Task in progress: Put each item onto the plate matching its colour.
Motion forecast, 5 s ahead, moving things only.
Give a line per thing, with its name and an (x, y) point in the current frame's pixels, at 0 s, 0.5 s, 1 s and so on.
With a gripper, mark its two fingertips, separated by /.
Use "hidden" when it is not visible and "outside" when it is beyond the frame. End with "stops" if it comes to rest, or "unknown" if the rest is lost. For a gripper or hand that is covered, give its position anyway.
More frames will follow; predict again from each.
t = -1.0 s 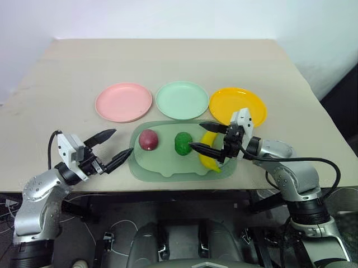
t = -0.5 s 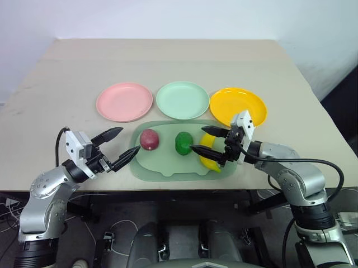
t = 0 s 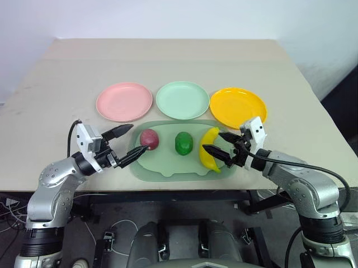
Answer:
yellow banana: (208, 151) (208, 146) (209, 141) (217, 122) (235, 100) (229, 107) (226, 111) (226, 111) (224, 110) (222, 109) (222, 109)
green lime: (183, 143) (183, 143) (183, 143) (183, 143) (181, 143) (181, 143) (181, 143) (181, 141) (179, 126) (179, 105) (177, 107)
left gripper: (134, 125)/(149, 146) (137, 121)/(152, 141) (139, 120)/(153, 140) (139, 119)/(154, 139) (140, 118)/(155, 138) (137, 119)/(152, 139) (134, 120)/(149, 140) (133, 122)/(148, 141) (130, 125)/(146, 144) (125, 128)/(142, 146) (124, 129)/(141, 147)
right gripper: (218, 133)/(202, 145) (218, 139)/(203, 149) (217, 143)/(204, 151) (224, 130)/(211, 136) (239, 106)/(226, 109) (226, 108)/(210, 113) (201, 119)/(184, 127) (187, 134)/(170, 142) (185, 123)/(169, 132) (185, 101)/(169, 109) (179, 104)/(162, 113)

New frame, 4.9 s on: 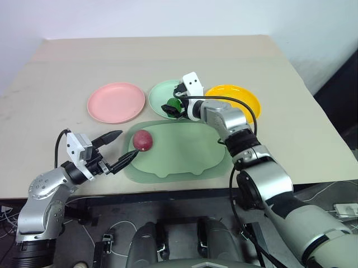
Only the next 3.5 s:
yellow banana: (222, 109) (223, 109) (225, 110) (227, 111) (230, 112) stops
green lime: (175, 108) (186, 106) (189, 106) (192, 106) (195, 107) stops
dark red round fruit: (143, 140) (143, 140) (146, 139) (141, 132) (104, 105) (103, 103) (112, 107) (120, 111)
left gripper: (123, 131)/(139, 150) (128, 121)/(145, 137) (137, 126)/(155, 140) (135, 125)/(153, 134) (96, 101)/(118, 103) (92, 101)/(115, 105) (98, 107)/(120, 115) (103, 112)/(125, 126)
right gripper: (180, 100)/(162, 107) (176, 117)/(162, 138) (190, 126)/(177, 146) (199, 134)/(186, 153) (194, 139)/(181, 158) (195, 137)/(181, 155) (197, 133)/(183, 151) (200, 129)/(185, 147)

